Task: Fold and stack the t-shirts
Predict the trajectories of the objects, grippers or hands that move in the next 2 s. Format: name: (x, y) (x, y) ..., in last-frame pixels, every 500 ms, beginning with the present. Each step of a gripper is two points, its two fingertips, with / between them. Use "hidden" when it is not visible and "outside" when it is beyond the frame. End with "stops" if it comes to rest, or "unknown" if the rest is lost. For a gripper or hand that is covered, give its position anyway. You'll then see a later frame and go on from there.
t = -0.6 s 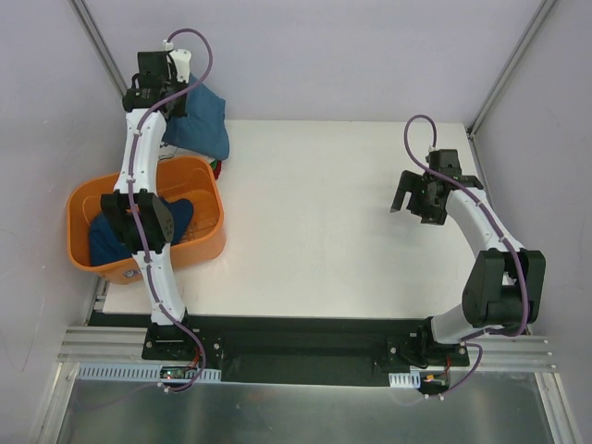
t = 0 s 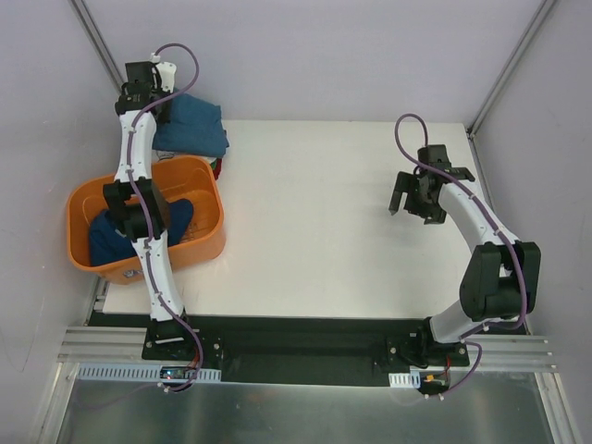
robot's left gripper: (163, 115)/(164, 116) (153, 113)/(159, 115) (140, 104)/(172, 114) (217, 102)/(250, 106) (262, 221)/(292, 226)
robot's right gripper: (394, 213)/(425, 221) (396, 214)/(428, 221) (397, 212)/(428, 219) (393, 209)/(423, 219) (393, 227)/(421, 236)

